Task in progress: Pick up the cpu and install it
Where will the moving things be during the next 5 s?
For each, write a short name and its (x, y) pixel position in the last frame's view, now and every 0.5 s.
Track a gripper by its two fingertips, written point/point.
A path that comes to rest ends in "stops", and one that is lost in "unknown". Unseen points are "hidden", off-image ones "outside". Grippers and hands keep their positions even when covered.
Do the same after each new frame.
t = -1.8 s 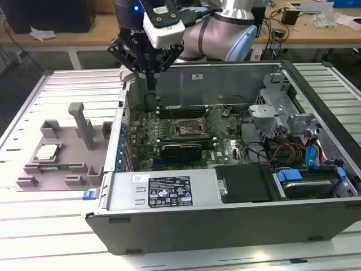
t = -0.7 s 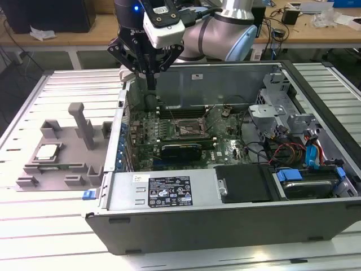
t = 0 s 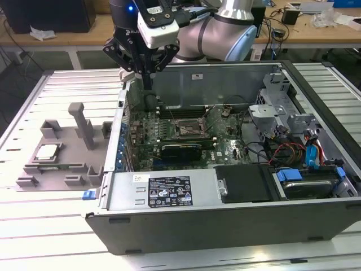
gripper: (150, 88)/(149, 88) (145, 88)/(145, 88) (141, 88)/(141, 88) (136, 88)/(135, 88) (130, 88)/(130, 88) (127, 88)/(126, 88) (122, 88)/(121, 88) (116, 89)/(116, 89) (110, 89)/(109, 89) (103, 89)/(103, 89) (98, 89)/(97, 89)

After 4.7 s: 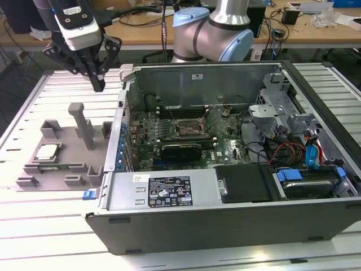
gripper: (101, 89)/(101, 89) (96, 89)/(96, 89) (91, 89)/(91, 89) (86, 89)/(86, 89) (81, 89)/(80, 89) (72, 89)/(72, 89) (65, 90)/(65, 90) (57, 90)/(57, 90) (49, 90)/(49, 90) (44, 91)/(43, 91) (40, 92)/(40, 92)

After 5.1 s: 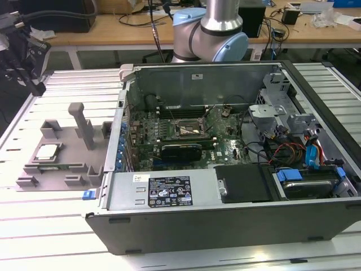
gripper: (39, 92)/(39, 92) (36, 96)/(35, 96) (37, 102)/(36, 102) (37, 103)/(37, 103) (34, 104)/(33, 104) (35, 106)/(34, 106) (37, 108)/(37, 108) (38, 111)/(37, 111) (37, 115)/(37, 115) stops

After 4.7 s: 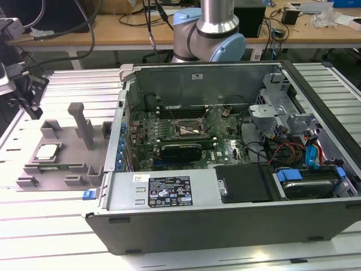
gripper: (37, 115)/(37, 115) (37, 115)/(37, 115) (36, 116)/(35, 116) (33, 116)/(32, 116) (29, 116)/(29, 116) (26, 117)/(26, 117) (27, 121)/(27, 121) (30, 125)/(29, 125) (32, 129)/(32, 129) (35, 133)/(35, 133) (38, 137)/(37, 137)

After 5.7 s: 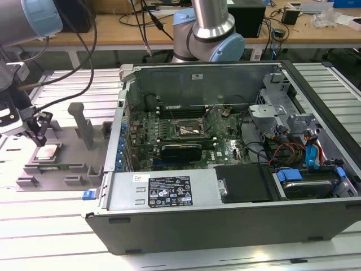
gripper: (42, 143)/(42, 143) (43, 145)/(42, 145) (43, 148)/(43, 148) (44, 149)/(43, 149) (44, 149)/(43, 149) (48, 148)/(39, 149) (53, 147)/(33, 149) (55, 149)/(34, 150) stops

